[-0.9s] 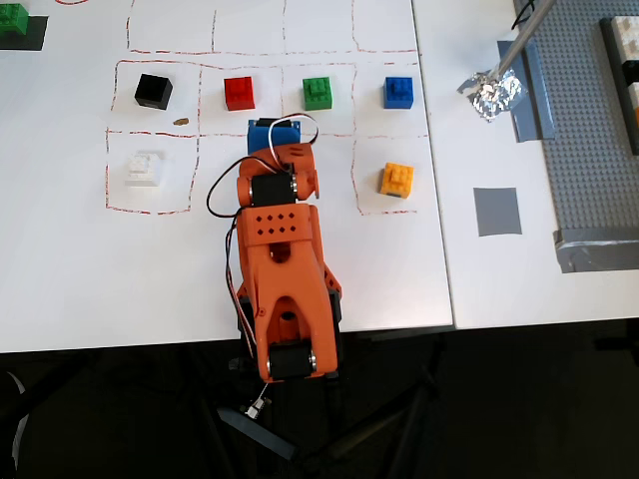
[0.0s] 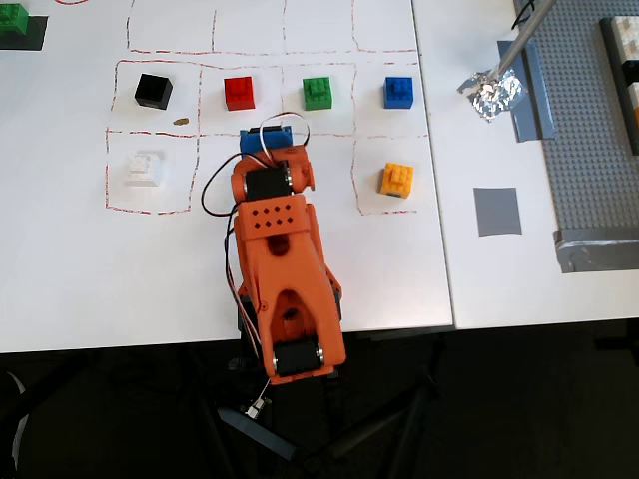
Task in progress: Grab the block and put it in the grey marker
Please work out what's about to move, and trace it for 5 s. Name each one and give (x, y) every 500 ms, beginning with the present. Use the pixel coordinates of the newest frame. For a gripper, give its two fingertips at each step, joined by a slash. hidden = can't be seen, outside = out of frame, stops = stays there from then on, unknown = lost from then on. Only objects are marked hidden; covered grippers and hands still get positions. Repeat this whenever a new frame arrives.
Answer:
red block: (239, 93) (239, 93) (239, 93) (239, 93) hidden hidden hidden hidden (260, 122) hidden hidden
gripper: (261, 153)/(261, 153) (233, 124)/(233, 124) (208, 106)/(208, 106) (205, 108)/(261, 98) (210, 105)/(270, 95) (226, 116)/(274, 107) (234, 113)/(258, 108) (231, 121)/(258, 113) (296, 142)/(324, 130) (415, 160)/(443, 155) (499, 196)/(526, 193)

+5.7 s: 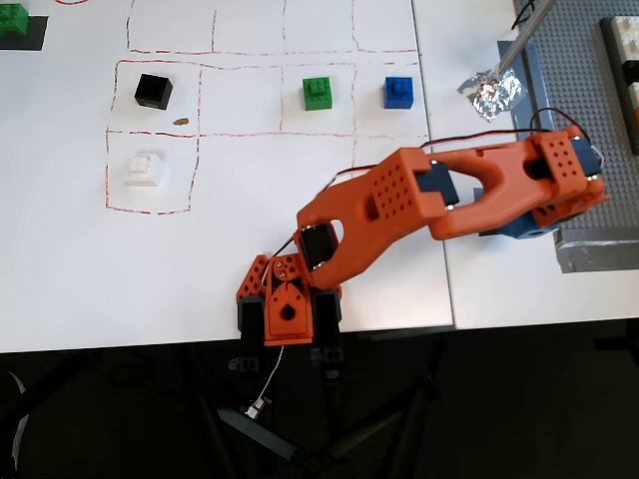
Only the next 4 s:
gripper: (485, 225)/(511, 224) (489, 224)/(531, 225) (485, 215)/(529, 215) (408, 172)/(416, 171) (320, 103)/(320, 103) (274, 94)/(274, 94) (266, 139)/(266, 139) (264, 123)/(264, 123) (264, 125)/(264, 125)

